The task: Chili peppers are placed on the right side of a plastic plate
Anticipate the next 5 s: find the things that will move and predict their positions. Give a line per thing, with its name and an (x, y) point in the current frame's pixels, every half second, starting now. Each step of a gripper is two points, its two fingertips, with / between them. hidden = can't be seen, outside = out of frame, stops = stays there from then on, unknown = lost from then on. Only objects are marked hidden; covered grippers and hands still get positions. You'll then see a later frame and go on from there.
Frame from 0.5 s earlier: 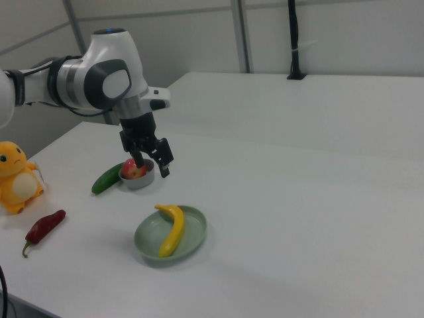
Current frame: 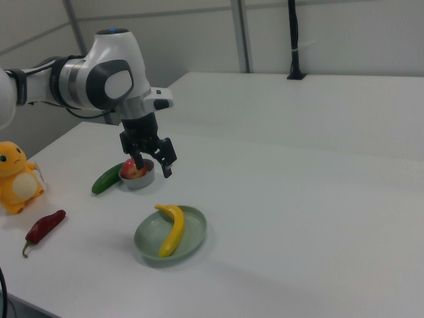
red chili pepper: (44, 229) (44, 229) (44, 229) (44, 229) (44, 229) (44, 229) (44, 229) (55, 220) (67, 212) (83, 203) (127, 191)
gripper: (169, 176)/(143, 169) (167, 176)/(142, 169) (145, 173)/(120, 164) (109, 176)/(84, 168) (71, 189)/(47, 183) (48, 211)/(26, 204) (54, 228)/(32, 223) (54, 229)/(45, 228) (64, 219)/(56, 218) (87, 203)/(79, 203) (136, 190)/(128, 190)

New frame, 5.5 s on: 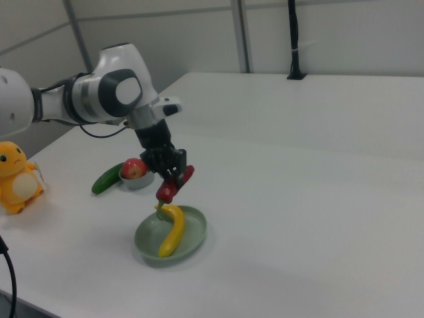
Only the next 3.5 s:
red chili pepper: (174, 187) (193, 205) (212, 222) (222, 233) (223, 236) stops
gripper: (181, 186)/(172, 186) (207, 201)/(198, 200) (228, 223)/(219, 222) (233, 229)/(219, 229) (239, 223)/(212, 222) (227, 199)/(201, 193) (187, 167)/(163, 158) (159, 167)/(135, 158)

